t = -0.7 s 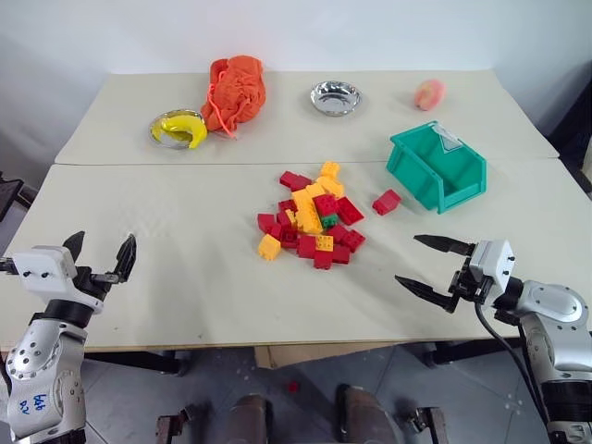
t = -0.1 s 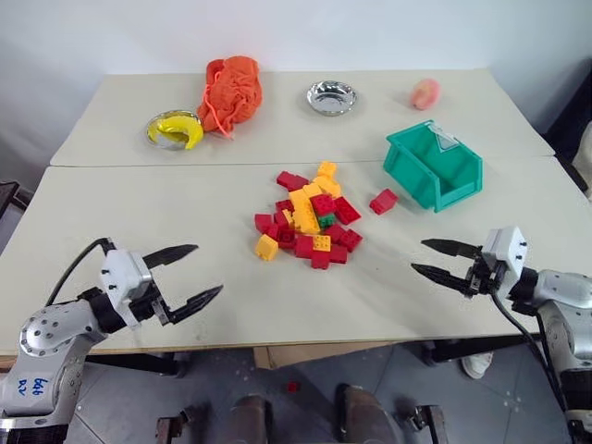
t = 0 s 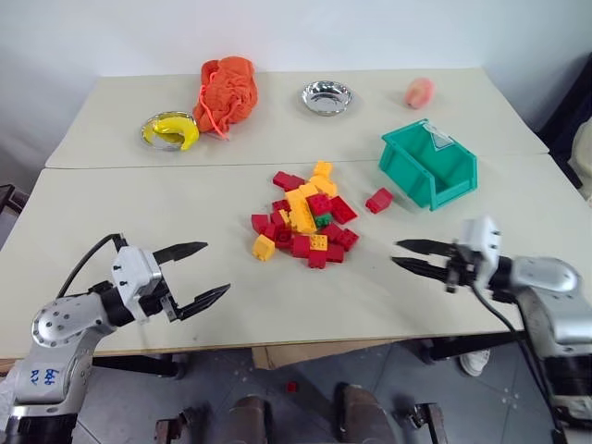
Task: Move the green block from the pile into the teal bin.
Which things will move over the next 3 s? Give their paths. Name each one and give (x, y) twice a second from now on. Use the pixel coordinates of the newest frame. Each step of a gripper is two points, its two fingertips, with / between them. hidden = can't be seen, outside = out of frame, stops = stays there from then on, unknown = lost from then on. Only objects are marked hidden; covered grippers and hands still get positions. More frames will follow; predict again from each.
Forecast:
green block: (323, 219) (330, 216) (337, 212) (340, 229) (347, 249) (349, 249) (354, 242)
small red block: (347, 240) (346, 241) (346, 243) (354, 254) (366, 268) stops
small red block: (331, 233) (332, 233) (333, 232) (338, 250) (346, 273) stops
small red block: (335, 253) (331, 253) (327, 253) (328, 266) (330, 283) stops
small red block: (319, 204) (333, 203) (346, 201) (348, 208) (352, 214) stops
long red block: (341, 210) hidden hidden hidden (371, 198) stops
long yellow block: (302, 217) (311, 212) (319, 206) (319, 211) (319, 217) stops
small yellow block: (295, 199) (296, 196) (297, 192) (299, 193) (303, 193) stops
small yellow block: (309, 191) (312, 188) (314, 185) (317, 186) (322, 187) stops
long yellow block: (324, 186) (330, 179) (336, 173) (339, 173) (344, 174) (347, 174) (349, 174)
left gripper: (207, 243)/(230, 284) (209, 242)/(233, 280) (210, 241)/(236, 277) (221, 247)/(243, 286) (234, 255)/(251, 300) (244, 260)/(258, 305) (246, 255)/(261, 300)
right gripper: (395, 242)/(390, 258) (361, 213)/(359, 227) (327, 183)/(328, 196) (381, 207)/(376, 224) (452, 232)/(438, 259) (383, 234)/(364, 263) (359, 230)/(343, 246)

